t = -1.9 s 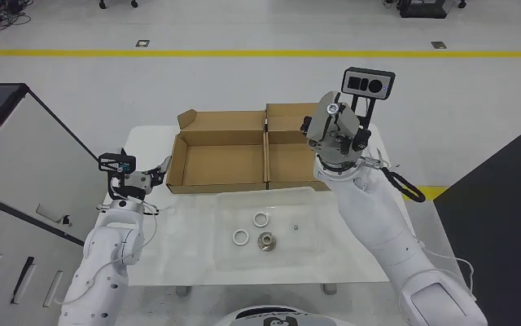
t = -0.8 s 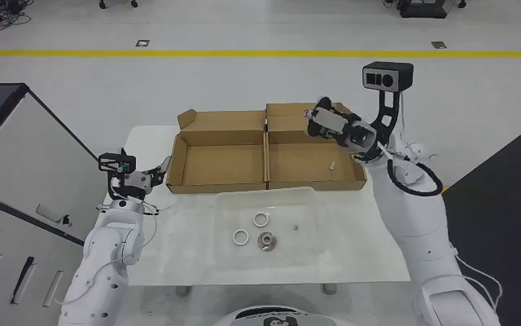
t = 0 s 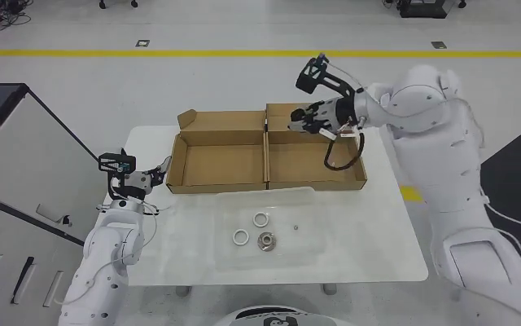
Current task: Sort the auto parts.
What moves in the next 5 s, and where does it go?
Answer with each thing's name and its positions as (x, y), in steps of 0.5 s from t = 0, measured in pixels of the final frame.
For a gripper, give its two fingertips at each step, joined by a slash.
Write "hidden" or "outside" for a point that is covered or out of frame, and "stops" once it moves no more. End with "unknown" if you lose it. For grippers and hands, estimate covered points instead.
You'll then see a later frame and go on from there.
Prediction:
small silver bolt: (289, 126) (311, 129) (313, 134) hidden hidden hidden hidden (316, 166) (316, 166) (316, 166) hidden
robot's right gripper: (290, 126)/(291, 125) (313, 127)/(313, 127) (315, 132)/(316, 132) (317, 139)/(317, 139) (317, 155)/(317, 155) (316, 164)/(316, 164) (315, 166)/(319, 164) (303, 164)/(329, 144) (295, 149)/(317, 121) (290, 162)/(306, 126) (278, 174)/(288, 133)

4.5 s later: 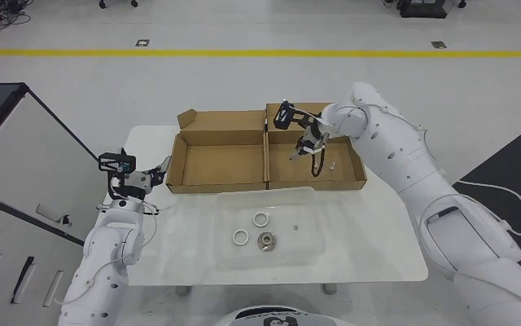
robot's right gripper: (290, 162)/(306, 126) (278, 174)/(288, 133) (289, 202)/(289, 155) (294, 230)/(292, 183) (295, 241)/(293, 194) (298, 247)/(297, 201) (298, 247)/(298, 214) (297, 239)/(298, 220) (297, 233)/(297, 220) (296, 227)/(296, 226) (292, 223)/(292, 223)

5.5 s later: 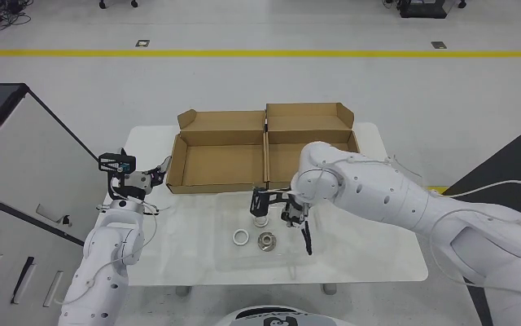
small silver bolt: (288, 225) (282, 205) (251, 193) (248, 188) (247, 180) (283, 152) (308, 148) (338, 144) (352, 139) (353, 141) (349, 138)
robot's right gripper: (291, 223)/(291, 222) (283, 204)/(283, 204) (252, 193)/(252, 193) (248, 188)/(248, 188) (247, 181)/(247, 181) (279, 153)/(278, 153) (306, 150)/(305, 150) (342, 146)/(341, 146) (364, 137)/(363, 137) (308, 156)/(307, 156) (370, 133)/(368, 133)

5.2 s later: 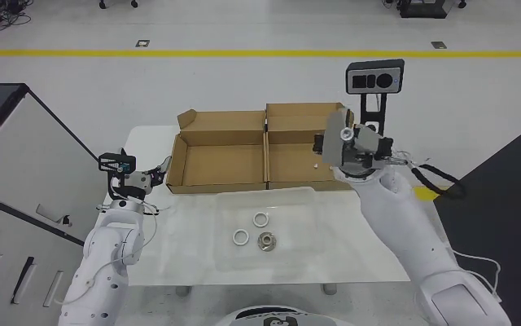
small silver bolt: (347, 134) (354, 137) (360, 139) (352, 137) (334, 133) (317, 128) (310, 129) (310, 134) (309, 136) hidden hidden
robot's right gripper: (338, 136)/(337, 136) (314, 154)/(313, 154) (353, 143)/(352, 143) (353, 143)/(352, 143) (318, 135)/(317, 135) (316, 129)/(316, 129) (310, 134)/(310, 134) (312, 136)/(313, 135) (311, 137)/(311, 136) (319, 140)/(319, 140) (314, 154)/(314, 154)

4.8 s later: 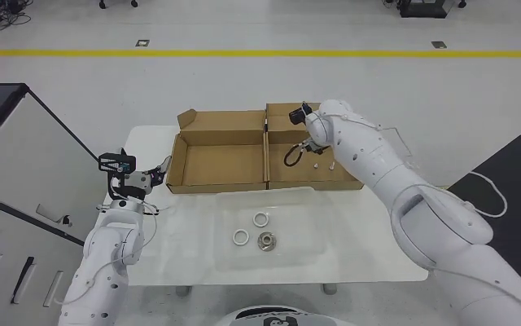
robot's left gripper: (119, 151)/(172, 158) (119, 151)/(172, 158) (119, 151)/(172, 158) (119, 151)/(172, 158) (119, 151)/(172, 158) (119, 151)/(172, 158) (119, 151)/(172, 158) (119, 151)/(172, 158) (119, 151)/(172, 158) (119, 151)/(172, 158) (164, 120)/(212, 153)
robot's right gripper: (316, 149)/(316, 149) (313, 156)/(313, 156) (312, 160)/(313, 160) (309, 163)/(322, 158) (297, 154)/(331, 141) (286, 137)/(322, 124) (281, 128)/(308, 116) (319, 150)/(331, 144) (351, 152)/(345, 153) stops

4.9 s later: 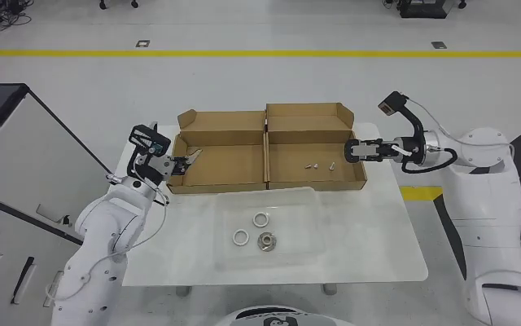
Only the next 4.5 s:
robot's left gripper: (151, 123)/(202, 152) (207, 132)/(238, 180) (234, 153)/(254, 205) (255, 175)/(262, 229) (256, 194)/(260, 245) (256, 193)/(261, 244) (257, 200)/(260, 251) (266, 205)/(269, 256) (265, 210)/(267, 255) (265, 224)/(266, 251)

